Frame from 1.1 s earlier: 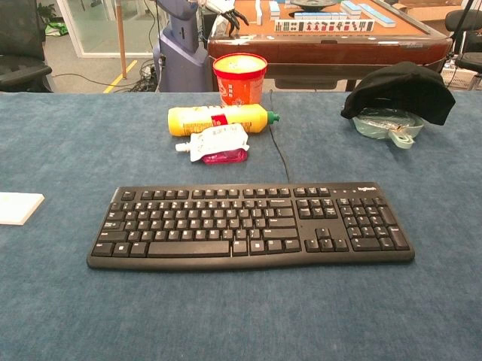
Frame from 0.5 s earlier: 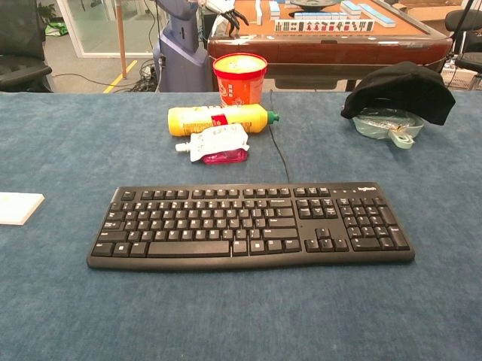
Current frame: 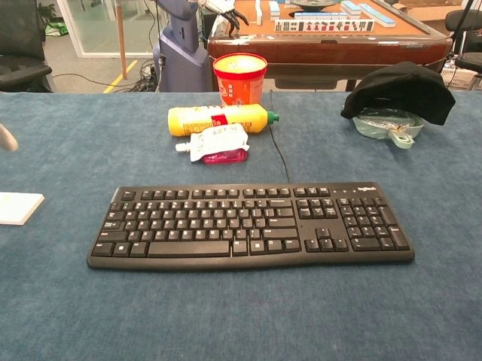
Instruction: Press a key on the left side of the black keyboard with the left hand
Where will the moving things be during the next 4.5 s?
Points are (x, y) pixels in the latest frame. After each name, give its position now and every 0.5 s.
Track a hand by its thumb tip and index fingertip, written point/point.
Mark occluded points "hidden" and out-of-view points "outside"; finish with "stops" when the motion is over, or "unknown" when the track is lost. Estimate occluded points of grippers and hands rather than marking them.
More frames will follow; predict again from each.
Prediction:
left robot hand: (0, 177)/(15, 148) (47, 201)/(90, 187) (81, 219)/(120, 210) (100, 225)/(140, 218) (95, 226)/(133, 222) (77, 234)/(116, 229) (73, 243)/(111, 237) (72, 238)/(111, 230) (0, 184)/(61, 145) outside

